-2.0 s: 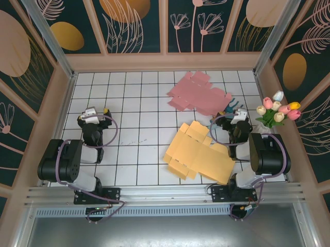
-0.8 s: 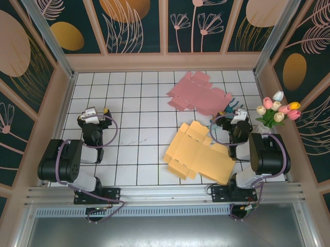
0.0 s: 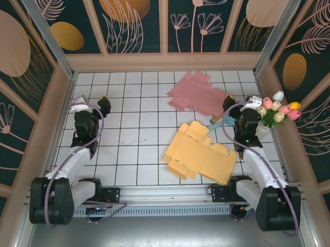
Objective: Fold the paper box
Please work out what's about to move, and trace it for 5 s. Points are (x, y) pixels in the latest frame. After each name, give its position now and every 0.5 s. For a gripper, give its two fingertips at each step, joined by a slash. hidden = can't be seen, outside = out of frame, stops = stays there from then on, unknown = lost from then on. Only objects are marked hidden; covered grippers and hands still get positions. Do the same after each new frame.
yellow paper box: (199, 153) (199, 153) (196, 152) (194, 151) (181, 144) (178, 143) (178, 144) (178, 144) (183, 146) (180, 111) (170, 122)
robot's left gripper: (87, 105)/(103, 98) (127, 125)/(141, 122) (135, 131)/(148, 130) (127, 129)/(142, 127) (124, 132)/(137, 129) (127, 142)/(138, 140) (134, 148)/(146, 143) (143, 153)/(153, 150) (152, 145)/(152, 145) (152, 111)/(152, 111) (149, 113)/(149, 113)
robot's right gripper: (232, 96)/(249, 103) (199, 120)/(215, 125) (189, 142)/(205, 145) (182, 148)/(198, 151) (166, 134)/(181, 139) (166, 127)/(184, 128) (179, 134)/(198, 134) (183, 135)/(202, 136) (182, 137)/(201, 136) (176, 111)/(187, 102) (182, 108)/(186, 97)

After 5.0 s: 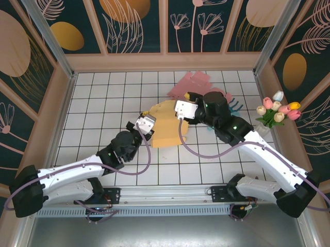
yellow paper box: (170, 122) (170, 123) (172, 124) (173, 125) (171, 121) (166, 104) (168, 130) (171, 135) (174, 140) (177, 142) (180, 142)
robot's left gripper: (149, 113)/(149, 113) (150, 113)/(150, 114) (152, 115)/(152, 115) (153, 116)/(153, 116) (147, 113)/(153, 117) (125, 108)/(129, 108) (119, 102)/(122, 102) (124, 106)/(127, 106) (148, 113)/(150, 113) (156, 118)/(157, 118) (159, 117)/(160, 117)
robot's right gripper: (182, 108)/(186, 97) (194, 110)/(195, 100) (197, 108)/(199, 98) (196, 107)/(196, 102) (197, 105)/(197, 104) (189, 92)/(189, 92) (190, 114)/(190, 114) (184, 119)/(184, 119) (183, 118)/(183, 118) (189, 123)/(189, 123) (190, 121)/(190, 121)

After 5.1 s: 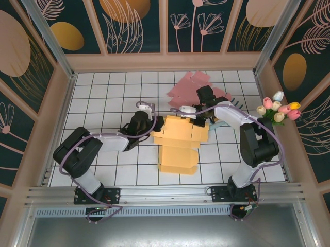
yellow paper box: (180, 142) (180, 141) (179, 139) (179, 136) (180, 134) (179, 134) (180, 134) (176, 134) (174, 134) stops
robot's left gripper: (163, 118)/(163, 118) (169, 118)/(169, 118) (155, 130)/(161, 131) (155, 133)/(160, 133) (151, 130)/(158, 130) (158, 131)/(162, 131) (164, 130)/(167, 130) (142, 124)/(146, 125) (125, 132)/(128, 131) (128, 135)/(131, 135) (130, 134)/(134, 134)
robot's right gripper: (190, 120)/(190, 120) (192, 119)/(192, 119) (191, 119)/(191, 118) (191, 116)/(191, 115) (192, 114)/(192, 113) (191, 113)/(191, 113) (190, 114)/(191, 113) (187, 113)/(187, 113) (181, 111)/(181, 111) (180, 114)/(180, 114) (180, 115)/(180, 115)

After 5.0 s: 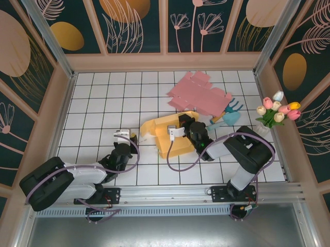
robot's left gripper: (130, 134)/(134, 134) (135, 128)/(139, 129) (126, 125)/(130, 125) (138, 126)/(144, 127) (146, 129)/(151, 131) (144, 132)/(150, 135) (142, 133)/(150, 136) (146, 131)/(154, 134) (146, 127)/(155, 130) (146, 126)/(154, 129) (154, 127)/(161, 129)

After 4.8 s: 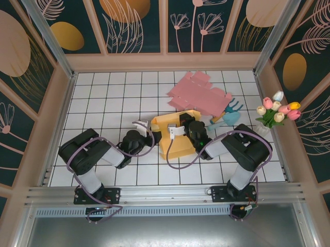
robot's left gripper: (152, 128)/(161, 130) (154, 127)/(161, 129) (151, 129)/(159, 133) (146, 134)/(154, 137) (151, 127)/(158, 130) (154, 126)/(161, 129) (155, 126)/(162, 129) (155, 123)/(162, 125) (151, 122)/(154, 122) (149, 120)/(151, 120) (148, 121)/(151, 121)

